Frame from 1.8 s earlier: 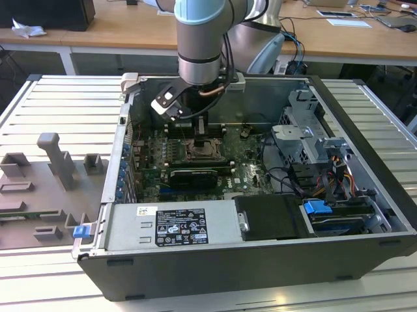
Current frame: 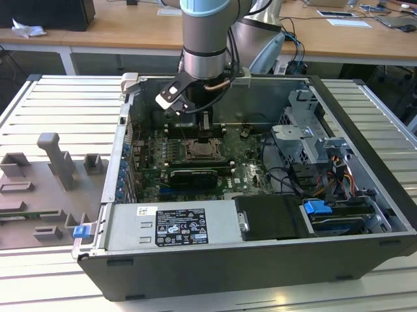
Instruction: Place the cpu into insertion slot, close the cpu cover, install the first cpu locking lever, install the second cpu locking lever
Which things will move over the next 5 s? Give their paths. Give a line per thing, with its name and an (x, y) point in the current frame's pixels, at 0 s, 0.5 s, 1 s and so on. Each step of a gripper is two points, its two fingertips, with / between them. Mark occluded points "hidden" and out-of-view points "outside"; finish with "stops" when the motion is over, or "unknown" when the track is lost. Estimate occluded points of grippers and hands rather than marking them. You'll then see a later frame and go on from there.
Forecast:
gripper: (204, 144)/(204, 143) (204, 138)/(204, 138) (205, 132)/(205, 132) (205, 127)/(205, 127) (206, 123)/(206, 123) stops

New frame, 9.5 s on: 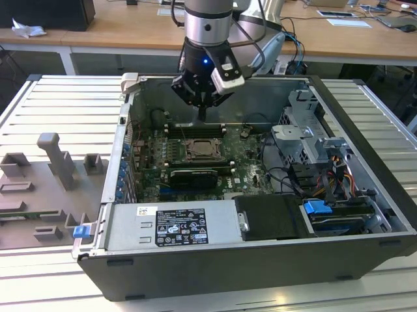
metal CPU locking lever: (182, 132) (182, 132) (182, 132) (182, 132) (182, 132) (182, 132) (182, 132) (183, 132) (184, 132) (185, 131) (194, 133)
gripper: (203, 121)/(202, 121) (201, 121)/(200, 121) (198, 123)/(198, 123) (186, 124)/(186, 124) (174, 127)/(174, 127) (173, 125)/(173, 125) (174, 124)/(173, 124) (176, 124)/(175, 124) (176, 125)/(176, 125) (179, 125)/(179, 125) (187, 125)/(187, 125)

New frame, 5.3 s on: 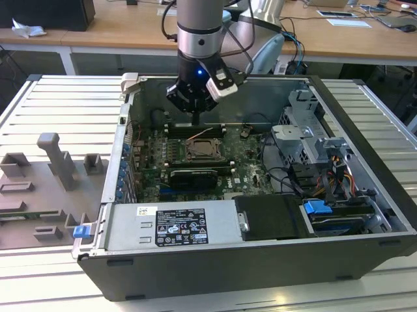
gripper: (193, 125)/(192, 125) (196, 122)/(196, 122) (196, 122)/(196, 122) (196, 122)/(196, 122) (197, 126)/(197, 126) (199, 127)/(199, 128) (201, 129)/(201, 129) (203, 130)/(203, 130) (205, 131)/(205, 131) (207, 133)/(206, 133) (207, 134)/(207, 134)

